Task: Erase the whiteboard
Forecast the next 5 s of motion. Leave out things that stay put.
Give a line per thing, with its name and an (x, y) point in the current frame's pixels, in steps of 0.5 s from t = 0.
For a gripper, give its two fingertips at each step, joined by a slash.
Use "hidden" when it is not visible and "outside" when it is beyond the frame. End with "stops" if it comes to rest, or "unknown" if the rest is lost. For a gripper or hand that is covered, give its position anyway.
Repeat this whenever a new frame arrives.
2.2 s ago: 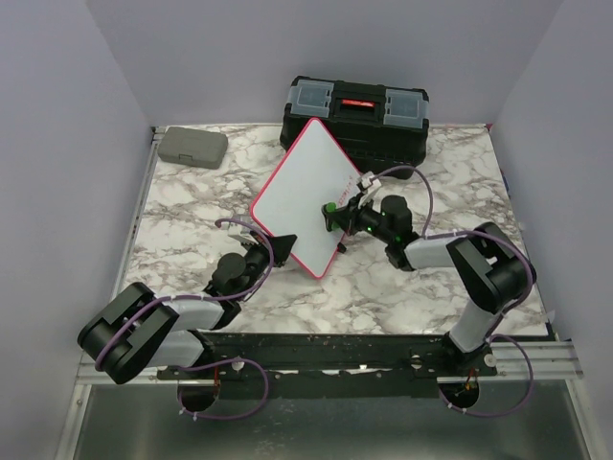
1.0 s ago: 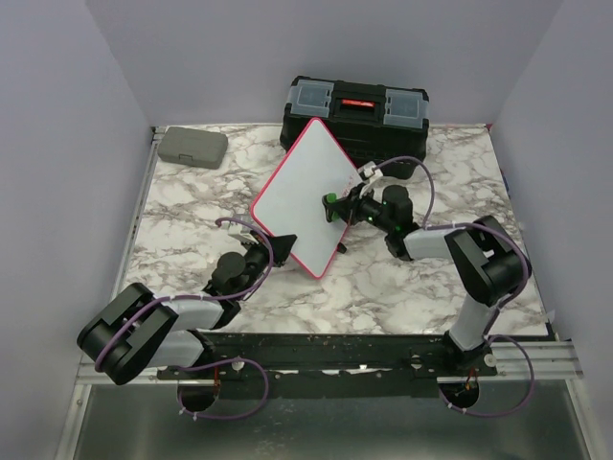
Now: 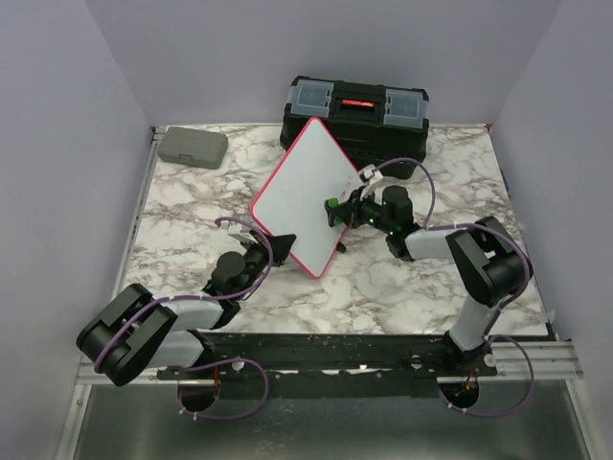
green eraser: (333, 212) (347, 195) (334, 208) (340, 203) (345, 197) (348, 191) (349, 192) (348, 196) (347, 201) (344, 200) (342, 188)
robot's right gripper: (333, 207)/(333, 206) (344, 193)/(344, 193) (332, 205)/(332, 205) (344, 183)/(344, 183) (340, 200)/(341, 199) (345, 182)/(345, 182) (346, 197)/(346, 197) (343, 194)/(344, 194) (346, 205)/(347, 205) (340, 203)/(341, 203) (338, 183)/(339, 183)

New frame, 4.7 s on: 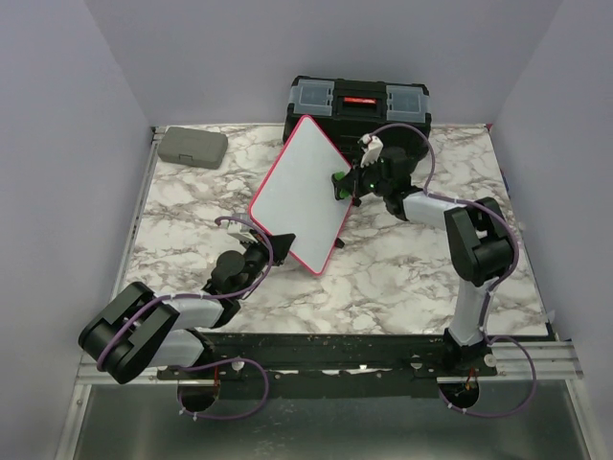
green eraser: (341, 185) (343, 190) (343, 198) (344, 184) (344, 182) (344, 179) (344, 178) (347, 186) (351, 184) stops
robot's right gripper: (337, 183)/(338, 183) (340, 192)/(341, 191) (340, 195)/(340, 195) (344, 179)/(345, 179) (346, 185)/(347, 185) (341, 182)/(342, 181) (340, 177)/(341, 177) (345, 188)/(345, 188) (352, 181)/(353, 181) (348, 186)/(348, 186) (347, 179)/(347, 179)

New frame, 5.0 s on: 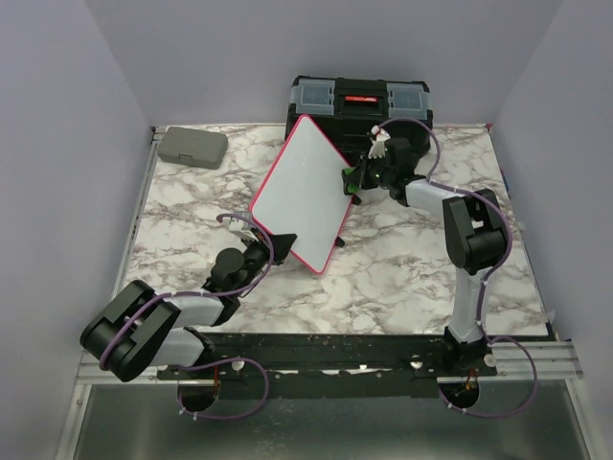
green eraser: (351, 181) (351, 178) (337, 171) (340, 171) (315, 190) (305, 239) (340, 199) (335, 182) (330, 165) (328, 154) (335, 165)
robot's right gripper: (347, 179)/(347, 179) (346, 176)/(347, 176) (326, 178)/(327, 177) (345, 169)/(346, 169) (312, 188)/(313, 188) (305, 235)/(305, 235) (338, 197)/(338, 197) (286, 199)/(287, 198) (280, 157)/(281, 156) (327, 159)/(328, 159) (293, 209)/(293, 209)

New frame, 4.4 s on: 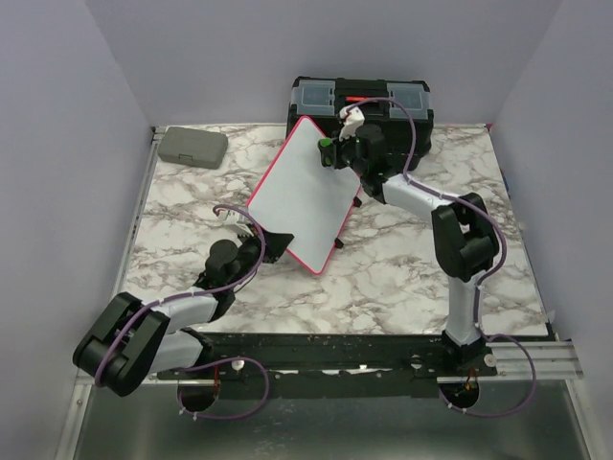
green eraser: (327, 151) (333, 163) (340, 175) (344, 189) (333, 199) (348, 181) (324, 208) (319, 216) (313, 230) (299, 214) (289, 194)
robot's right gripper: (324, 151)/(325, 151) (301, 204)/(302, 204) (328, 186)/(329, 185) (342, 187)/(342, 186) (324, 205)/(325, 205) (351, 175)/(351, 175) (329, 206)/(329, 206) (313, 217)/(313, 217) (317, 220)/(317, 219) (300, 223)/(300, 223) (291, 186)/(291, 186)

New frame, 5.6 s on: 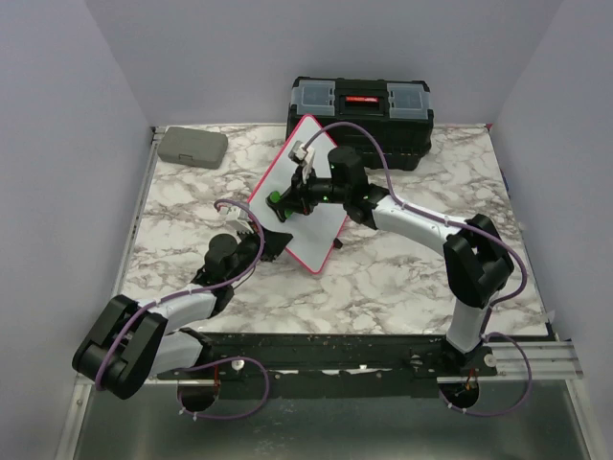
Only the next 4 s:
green eraser: (279, 205) (346, 171) (297, 232) (336, 219) (376, 207) (406, 241) (435, 252) stops
red-framed whiteboard: (305, 195) (307, 195) (307, 195) (312, 199) (317, 202) stops
robot's left gripper: (291, 234)/(292, 234) (294, 234)/(294, 234) (293, 234)/(293, 234) (298, 239)/(299, 240) (283, 228)/(300, 232) (270, 229)/(292, 233) (243, 232)/(268, 238) (225, 225)/(255, 236) (206, 205)/(240, 209)
robot's right gripper: (278, 202)/(279, 201) (342, 170)/(342, 169) (298, 227)/(298, 226) (312, 168)/(312, 167) (371, 187)/(371, 187) (406, 244)/(407, 244) (430, 249)/(436, 246) (428, 216)/(458, 202) (460, 158)/(502, 160)

